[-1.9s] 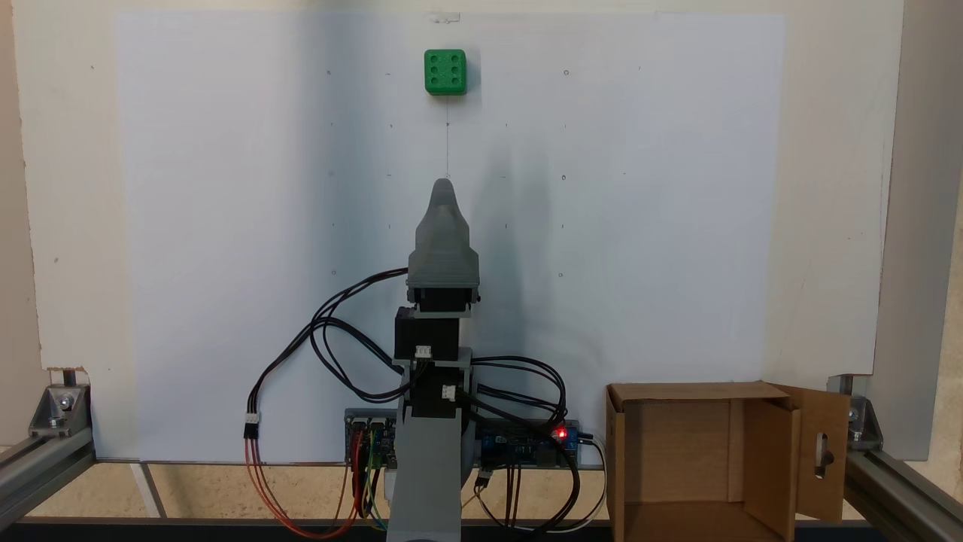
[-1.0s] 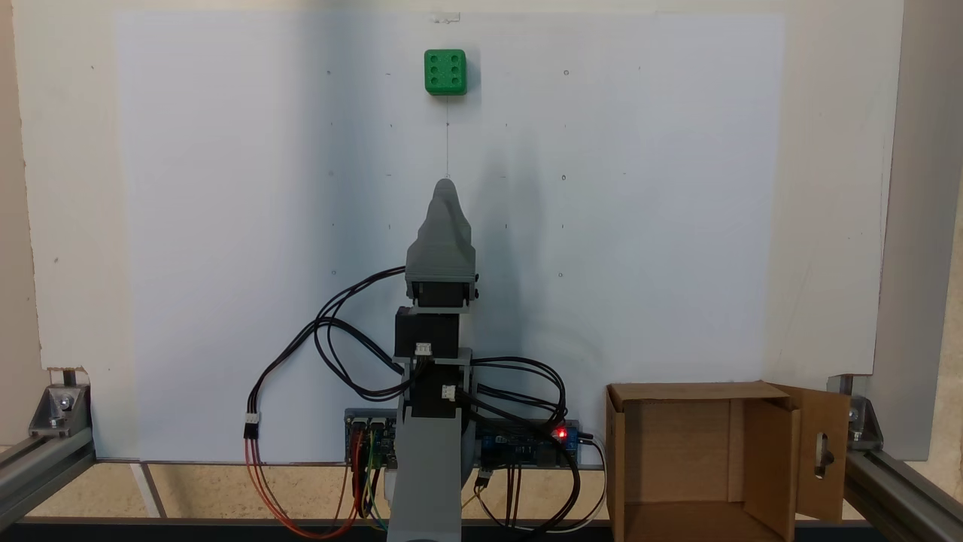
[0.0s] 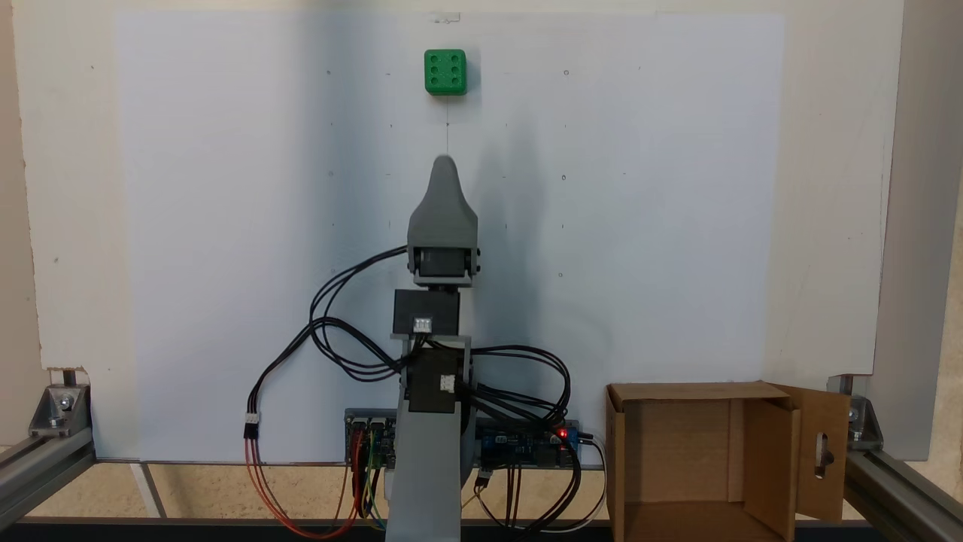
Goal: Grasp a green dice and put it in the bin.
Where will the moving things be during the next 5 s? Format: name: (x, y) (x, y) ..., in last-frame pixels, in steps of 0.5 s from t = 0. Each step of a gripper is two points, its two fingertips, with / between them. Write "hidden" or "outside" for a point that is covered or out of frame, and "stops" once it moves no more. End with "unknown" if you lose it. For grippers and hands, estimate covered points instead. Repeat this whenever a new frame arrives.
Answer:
gripper: (434, 197)/(441, 178) (445, 127)/(449, 155) (440, 139)/(443, 181) (439, 67)/(439, 133) (437, 23)/(437, 97) outside/(439, 58) outside/(443, 34) outside/(445, 21) outside/(446, 19) outside/(448, 26) outside/(449, 25)

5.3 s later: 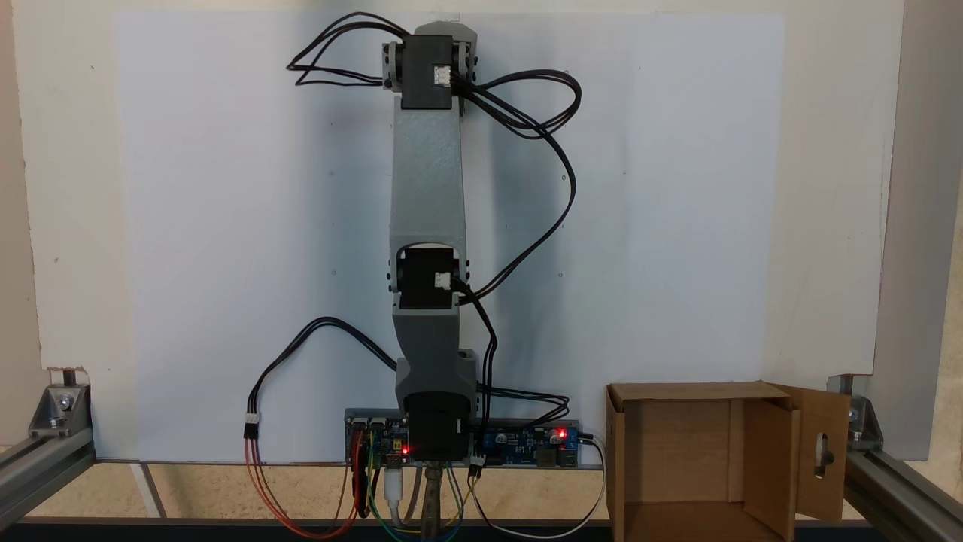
green dice: hidden hidden hidden hidden (668, 327) (695, 435) (702, 438) stops
gripper: outside/(449, 25) outside/(450, 19) (452, 9)/(450, 42) (496, 60)/(489, 92) (793, 293)/(759, 305) (796, 468)/(761, 469) (829, 486)/(771, 485) (895, 430)/(822, 429) (604, 98)/(571, 140) (439, 130)/(441, 160) (438, 166)/(441, 174)

